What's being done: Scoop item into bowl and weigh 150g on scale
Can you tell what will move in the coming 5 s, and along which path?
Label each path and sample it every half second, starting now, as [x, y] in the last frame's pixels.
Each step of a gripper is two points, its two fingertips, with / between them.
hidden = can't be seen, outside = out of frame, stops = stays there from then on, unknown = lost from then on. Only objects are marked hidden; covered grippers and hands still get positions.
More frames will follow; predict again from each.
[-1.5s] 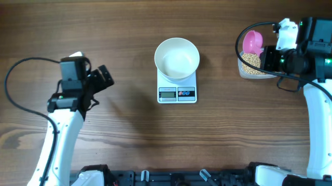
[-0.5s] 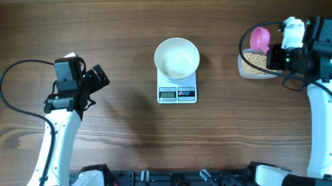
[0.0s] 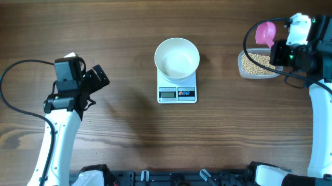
pink plastic scoop: [267, 35] [264, 30] [262, 26] [260, 26] [260, 28] stops
robot's left gripper: [78, 84]/[102, 72] [78, 84]/[102, 73] [83, 81]/[106, 69] [128, 86]/[146, 79] [172, 95]/[173, 95] [178, 95]/[178, 95] [179, 95]/[179, 95] [180, 95]/[180, 95] [182, 93]/[182, 93] stops
robot's right gripper: [273, 47]/[274, 47] [274, 34]/[275, 34] [270, 36]/[270, 36] [267, 42]/[267, 42] stops

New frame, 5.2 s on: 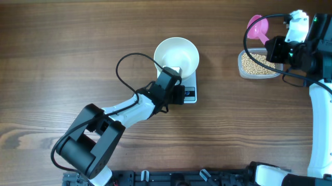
robot's left gripper: [183, 92]/[183, 92] [183, 92]/[183, 92] [183, 91]/[183, 91] [183, 84]/[183, 84] [178, 92]/[178, 92] [179, 92]/[179, 92] [180, 94]/[180, 94] [182, 91]/[182, 91] [174, 84]/[174, 84] [168, 84]/[168, 84] [169, 94]/[169, 94]

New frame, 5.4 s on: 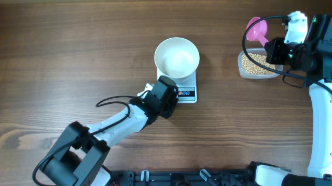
robot's left gripper: [177, 98]/[177, 98] [181, 94]/[181, 94] stops

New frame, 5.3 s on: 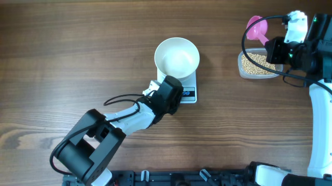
pink plastic scoop: [259, 30] [259, 31] [258, 31] [258, 32] [258, 32] [258, 32] [258, 32] [258, 32] [259, 27] [259, 18] [259, 9]
robot's left gripper: [180, 94]/[180, 93] [180, 94]/[180, 94] [181, 94]/[181, 94] [181, 94]/[181, 94] [181, 93]/[181, 93] [172, 92]/[172, 92] [144, 70]/[149, 68] [93, 88]/[117, 74] [97, 92]/[122, 79] [101, 95]/[126, 83] [113, 94]/[137, 83]
robot's right gripper: [267, 44]/[267, 45] [266, 45]/[267, 45] [266, 45]/[267, 45] [266, 46]/[266, 46] [266, 46]/[266, 46] [266, 46]/[266, 46] [266, 46]/[266, 46] [266, 46]/[266, 46] [268, 41]/[268, 41] [278, 15]/[278, 15] [279, 12]/[279, 12]

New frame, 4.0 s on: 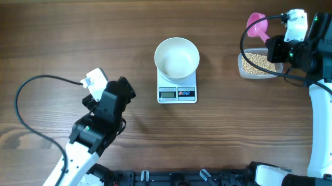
pink plastic scoop: [259, 27] [259, 18] [259, 9] [259, 1] [253, 9] [251, 12] [250, 14] [249, 16] stops
robot's left gripper: [97, 92]/[122, 79] [101, 95]/[126, 83] [113, 94]/[137, 83] [144, 99]/[166, 92] [163, 100]/[163, 100] [159, 88]/[162, 88] [184, 96]/[184, 96] [157, 103]/[157, 103] [175, 97]/[175, 97] [184, 96]/[184, 96] [180, 95]/[180, 95]
robot's right gripper: [268, 41]/[268, 41] [278, 15]/[278, 15] [279, 12]/[279, 12] [267, 18]/[267, 18] [262, 26]/[262, 26] [260, 30]/[260, 30] [260, 31]/[260, 31] [259, 34]/[259, 34] stops

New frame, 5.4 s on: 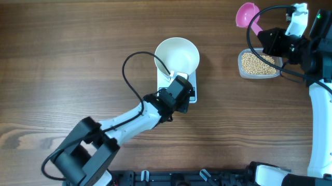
robot's left gripper: [182, 97]/[182, 97] [184, 94]/[184, 94] [180, 90]/[180, 90] [183, 90]/[183, 90] [182, 92]/[182, 92] stops

